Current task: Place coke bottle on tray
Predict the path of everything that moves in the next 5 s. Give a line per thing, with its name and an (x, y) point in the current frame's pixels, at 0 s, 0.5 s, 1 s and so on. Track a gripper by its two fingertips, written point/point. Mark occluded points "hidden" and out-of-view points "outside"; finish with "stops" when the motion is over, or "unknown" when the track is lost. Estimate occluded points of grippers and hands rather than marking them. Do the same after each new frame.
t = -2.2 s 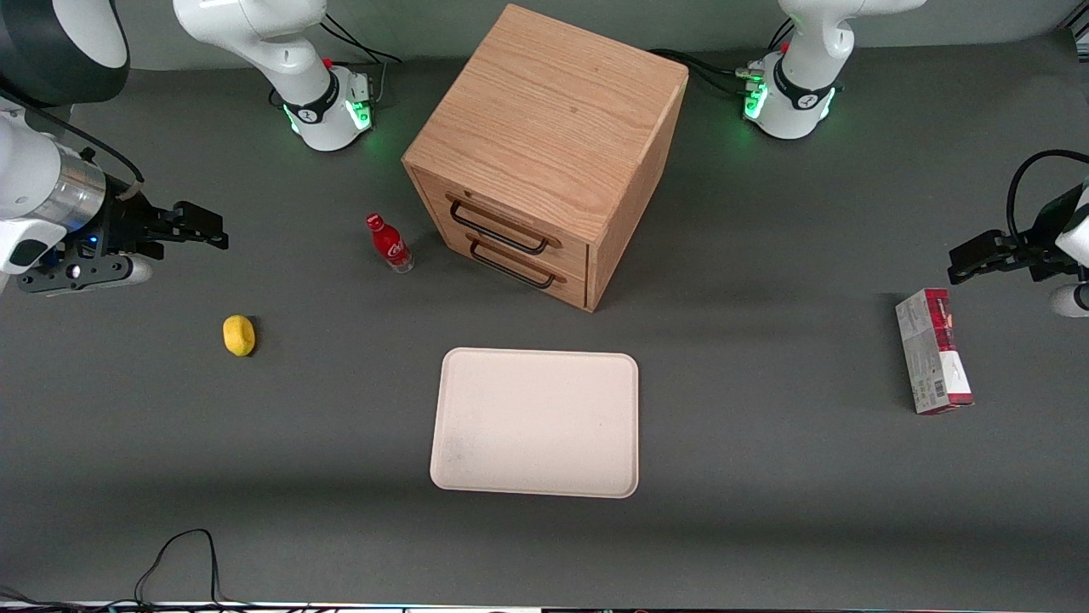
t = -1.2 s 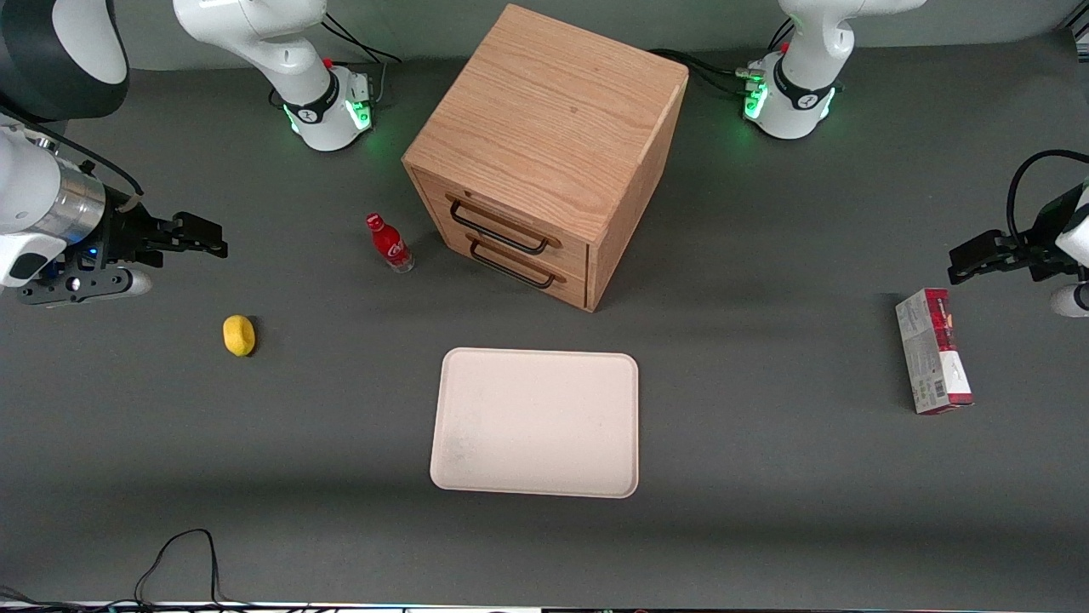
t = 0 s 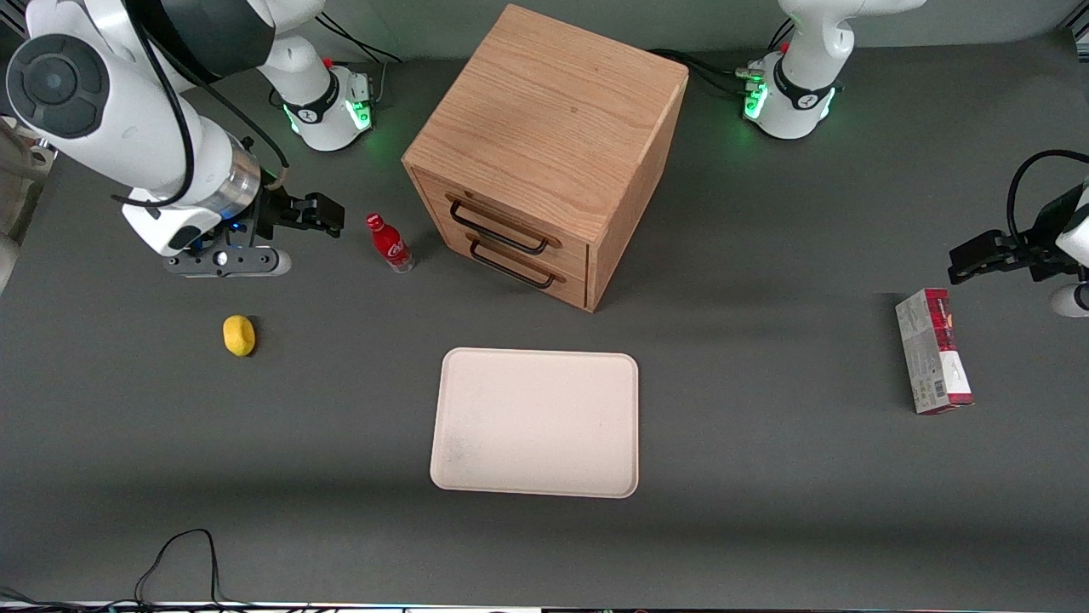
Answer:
gripper: (274, 232)/(335, 231) (272, 236)/(333, 236) (271, 238)/(332, 238) (291, 252)/(349, 253) (334, 257)/(384, 257) (348, 216)/(396, 217) (358, 212)/(404, 213) (356, 214)/(402, 214) (357, 218)/(399, 217) (370, 222)/(385, 222) (357, 223)/(373, 224)

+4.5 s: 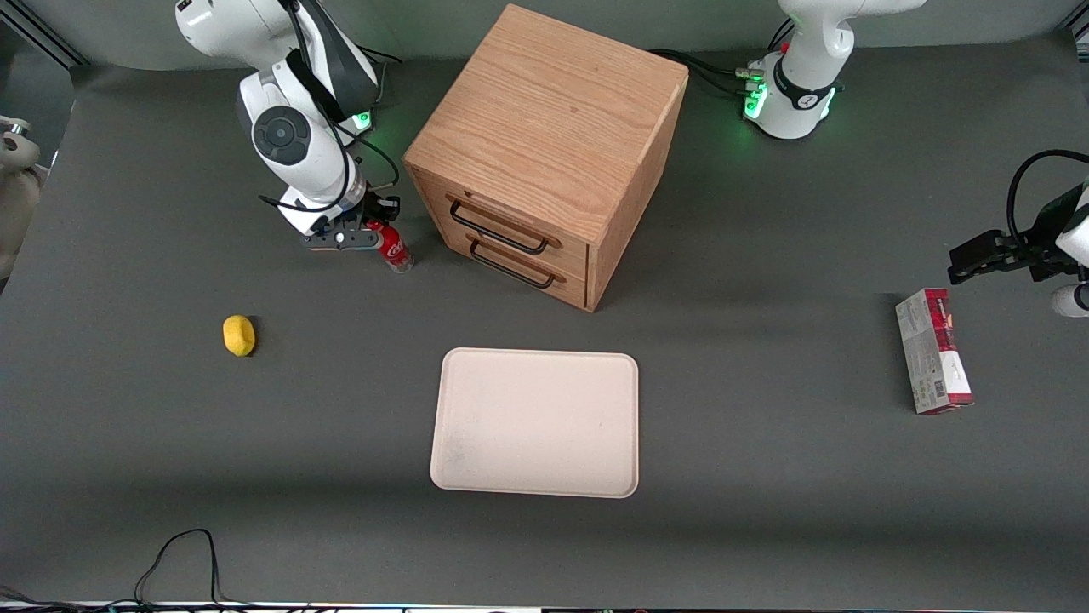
red coke bottle: (390, 243) (382, 249) (334, 262) (318, 302) (357, 360) (417, 419) (444, 444) stops
gripper: (370, 222)/(385, 222) (359, 224)/(375, 224) (301, 231)/(320, 233) (282, 271)/(302, 274) (314, 325)/(335, 328) (391, 394)/(409, 397) (418, 416)/(435, 420) (428, 420)/(445, 424) (419, 418)/(453, 427) (398, 401)/(449, 411) (295, 365)/(350, 364)

